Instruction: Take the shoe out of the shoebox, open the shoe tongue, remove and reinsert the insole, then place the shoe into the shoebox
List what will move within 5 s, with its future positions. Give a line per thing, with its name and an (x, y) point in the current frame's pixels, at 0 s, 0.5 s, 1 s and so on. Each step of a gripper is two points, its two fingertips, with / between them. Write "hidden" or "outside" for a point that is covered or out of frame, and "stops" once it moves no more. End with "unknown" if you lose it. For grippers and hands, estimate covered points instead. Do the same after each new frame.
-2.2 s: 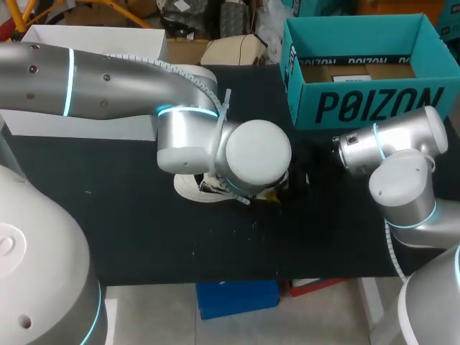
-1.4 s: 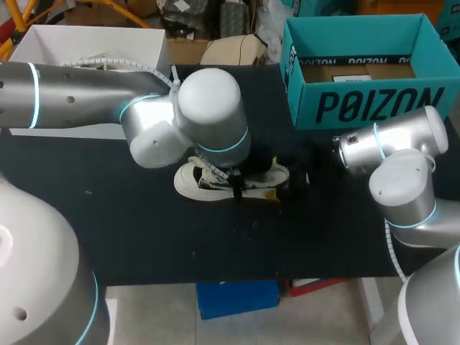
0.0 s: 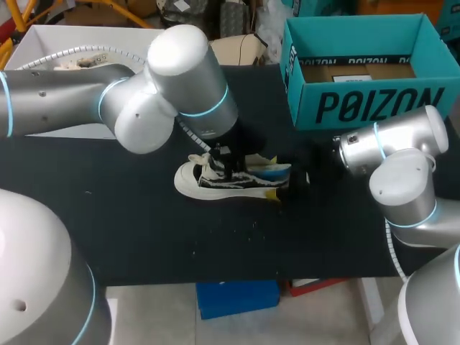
blue and white insole: (246, 175) (247, 176) (247, 177) (248, 177) (252, 175) (265, 163) (286, 128) (292, 97) (292, 92) (288, 75) (285, 67)
robot's left gripper: (245, 173)/(245, 173) (256, 173)/(252, 185) (262, 172)/(259, 185) (272, 168)/(270, 181) (273, 180)/(273, 183) (282, 160)/(281, 163) (303, 109)/(302, 111) (307, 77)/(306, 80) (309, 68)/(308, 71) (299, 48)/(298, 50) (284, 24)/(283, 25)

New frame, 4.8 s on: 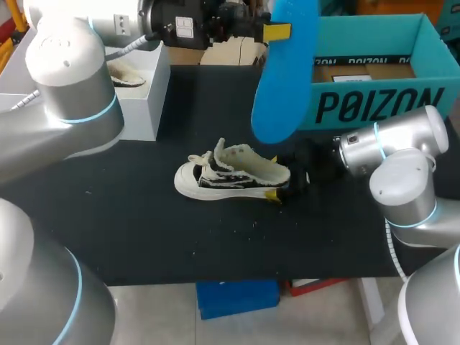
blue and white insole: (286, 65) (282, 70) (286, 80) (287, 91) stops
robot's left gripper: (290, 29)/(289, 30) (281, 28)/(280, 29) (282, 37)/(281, 38) (283, 47)/(282, 48) stops
robot's right gripper: (264, 195)/(265, 172) (264, 195)/(265, 172) (264, 195)/(265, 172) (267, 195)/(268, 168) (284, 192)/(281, 164) (287, 179)/(282, 154) (281, 174)/(277, 146) (285, 175)/(281, 145) (282, 176)/(274, 148) (277, 175)/(270, 147) (269, 170)/(263, 143)

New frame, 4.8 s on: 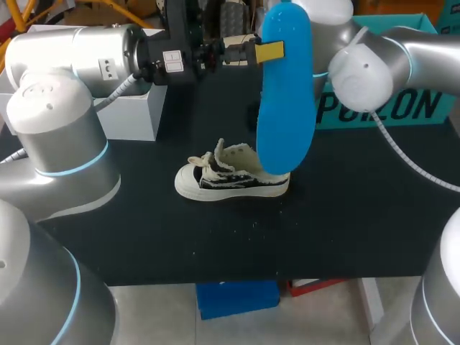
robot's right gripper: (275, 173)/(268, 146) (268, 170)/(264, 142) (271, 172)/(270, 142) (280, 176)/(278, 147) (282, 185)/(281, 157) (288, 177)/(285, 148) (280, 162)/(272, 135) (260, 168)/(251, 145) (248, 177)/(240, 154) (241, 174)/(235, 157) (237, 166)/(237, 165)

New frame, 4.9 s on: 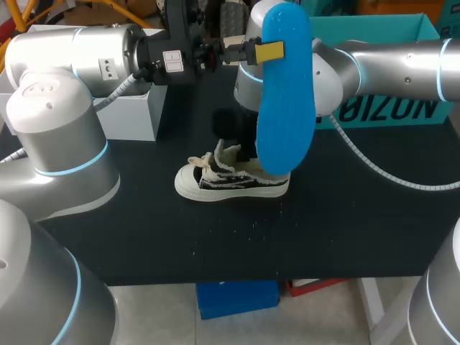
black and white canvas shoe: (232, 177) (230, 176) (235, 158) (239, 145) (241, 148) (241, 160) (242, 167) stops
robot's right gripper: (237, 167)/(236, 165) (235, 165)/(235, 164) (243, 141)/(243, 141) (250, 134)/(250, 134) (255, 140)/(255, 140) (255, 150)/(255, 150) (252, 160)/(255, 160) (243, 148)/(271, 149) (247, 138)/(277, 132) (253, 130)/(281, 133) (265, 121)/(286, 137)

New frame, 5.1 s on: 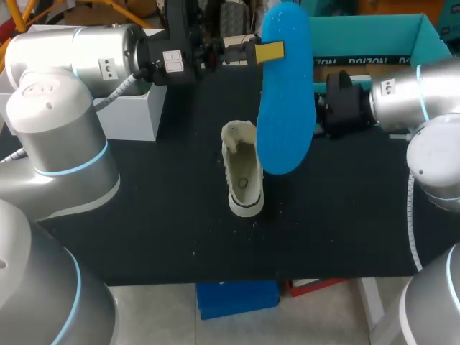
blue and white insole: (287, 91) (287, 91) (288, 88) (297, 76) (303, 76) (315, 88) (306, 137) (291, 176) (275, 203) (280, 223) (272, 222)
robot's left gripper: (283, 47)/(282, 48) (283, 47)/(282, 48) (283, 47)/(282, 48) (296, 40)/(295, 42) (308, 63)/(307, 67) (312, 72)/(311, 76) (307, 145)/(306, 149) (289, 201)/(288, 204) (269, 229)/(269, 232) (278, 257)/(278, 258) (270, 257)/(270, 258)
robot's right gripper: (268, 118)/(286, 135) (275, 110)/(288, 132) (278, 101)/(284, 127) stops

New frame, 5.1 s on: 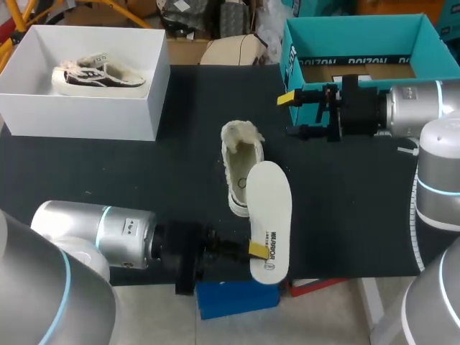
blue and white insole: (270, 221) (254, 187) (246, 153) (247, 137) stops
robot's left gripper: (268, 255)/(268, 257) (254, 219)/(254, 221) (246, 177)/(246, 179) (248, 164)/(248, 166) (248, 164)/(248, 165) (248, 164)/(247, 165) (248, 164)/(247, 165) (246, 162)/(246, 164) (228, 153)/(215, 171) (223, 122)/(195, 147) (260, 98)/(222, 114)
robot's right gripper: (277, 103)/(283, 129) (277, 103)/(283, 129) (278, 103)/(283, 129) (278, 103)/(283, 129) (284, 105)/(287, 131) (262, 120)/(265, 139) (249, 126)/(251, 139) (248, 129)/(249, 130) stops

